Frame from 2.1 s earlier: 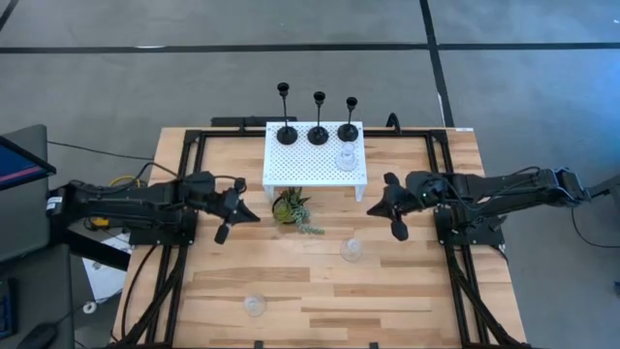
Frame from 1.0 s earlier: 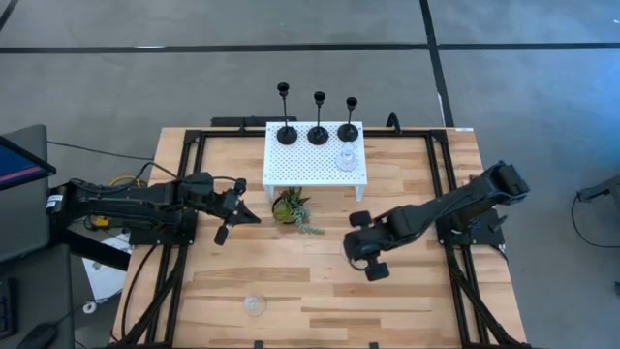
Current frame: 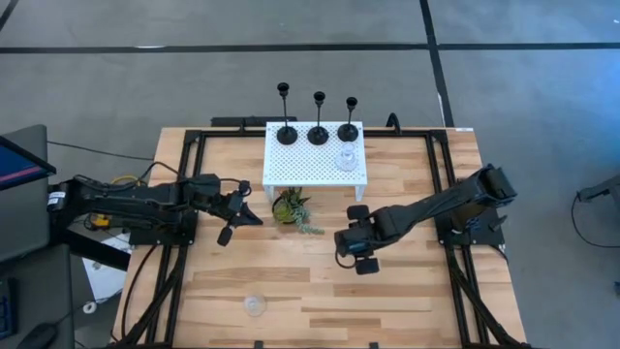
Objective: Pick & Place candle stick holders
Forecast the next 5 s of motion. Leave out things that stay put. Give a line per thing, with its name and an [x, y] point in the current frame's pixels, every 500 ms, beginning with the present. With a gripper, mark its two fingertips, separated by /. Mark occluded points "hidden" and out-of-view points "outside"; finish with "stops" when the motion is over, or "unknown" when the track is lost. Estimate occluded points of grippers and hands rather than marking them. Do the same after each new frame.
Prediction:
clear glass candle holder: hidden hidden hidden [321, 199] [319, 181] [318, 163] [320, 161] stops
robot's right gripper: [353, 248]/[352, 239] [353, 247]/[353, 244] [352, 242]/[351, 241] [335, 202]/[334, 201] [327, 172]/[326, 171] [323, 159]/[323, 158] [321, 155]/[321, 154] [321, 155]/[320, 154] [323, 156]/[321, 150] [322, 157]/[320, 149] [339, 154]/[339, 153]

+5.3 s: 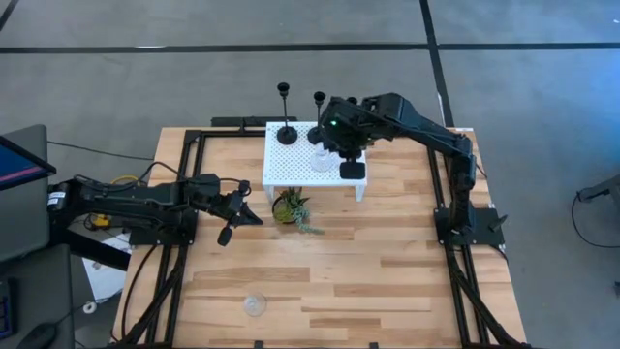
robot's right gripper: [340, 151]/[340, 149] [347, 155]/[347, 155] [351, 151]/[351, 151] [345, 141]/[345, 141] [347, 144]/[347, 144] [347, 143]/[347, 143] [350, 149]/[350, 149] [349, 154]/[349, 154] [348, 145]/[348, 145] [352, 146]/[352, 146] [369, 167]/[369, 167]

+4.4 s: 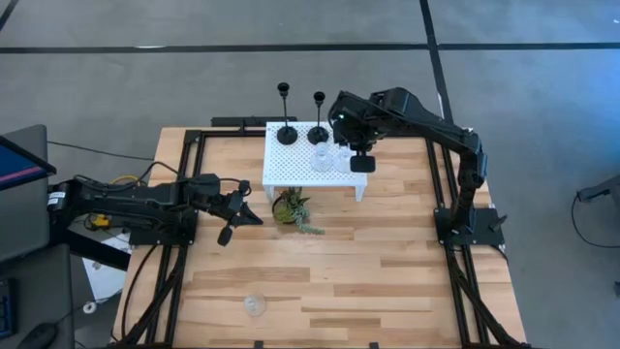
robot's right gripper: [352, 144]/[352, 144] [370, 161]/[370, 161] [345, 183]/[345, 183] [337, 172]/[337, 172] [331, 167]/[331, 167] [336, 162]/[336, 162] [342, 158]/[342, 158] [338, 160]/[338, 160] [337, 153]/[337, 153] [341, 151]/[341, 151] [327, 169]/[327, 169]

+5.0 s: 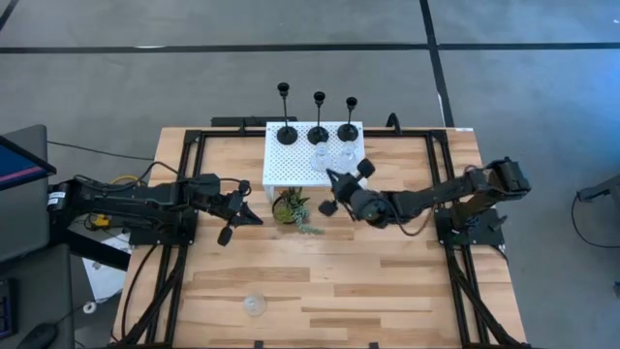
robot's left gripper: [262, 222]/[262, 223] [262, 222]/[262, 223] [258, 236]/[258, 236] [254, 253]/[254, 253] [244, 272]/[244, 272] [238, 274]/[238, 274] [234, 281]/[234, 282] [239, 275]/[238, 278] [246, 275]/[237, 288] [258, 294]/[248, 306] [261, 307]/[250, 319]
robot's right gripper: [327, 169]/[327, 169] [354, 211]/[354, 211] [358, 221]/[358, 221] [358, 212]/[358, 212] [358, 211]/[358, 211] [357, 208]/[357, 208] stops

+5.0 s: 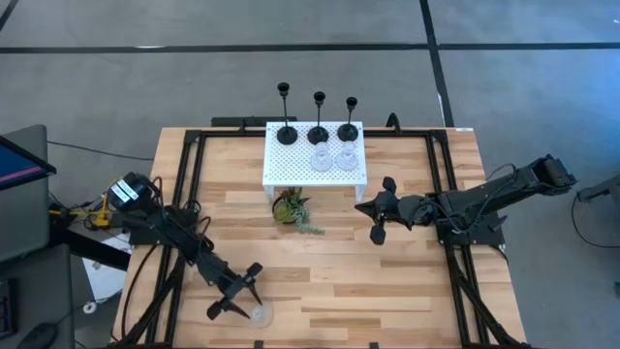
clear glass candle holder: [261, 314] [262, 314] [263, 314] [264, 313] [270, 306] [281, 285] [282, 252] [286, 207] [291, 164] [288, 159] [287, 159]
robot's left gripper: [261, 307]/[250, 319] [266, 303]/[252, 318] [270, 308]/[254, 324] [270, 312]/[259, 324] [275, 306]/[268, 314] [286, 286]/[281, 295] [284, 252]/[282, 262] [290, 194]/[292, 205] [292, 151]/[298, 159] [289, 147]/[295, 154] [287, 148]/[293, 155]

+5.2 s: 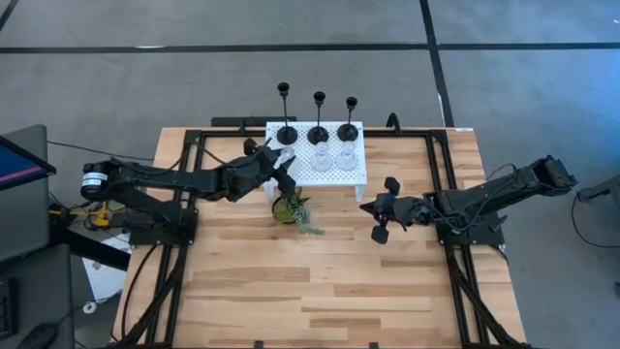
robot's left gripper: [288, 150]/[294, 156] [289, 147]/[295, 153] [290, 147]/[298, 155] [289, 145]/[300, 156] [288, 143]/[301, 158] [293, 149]/[307, 166] [287, 144]/[300, 163] [271, 151]/[282, 166] [280, 174]/[282, 177] [287, 187]/[287, 187] [291, 200]/[291, 200]

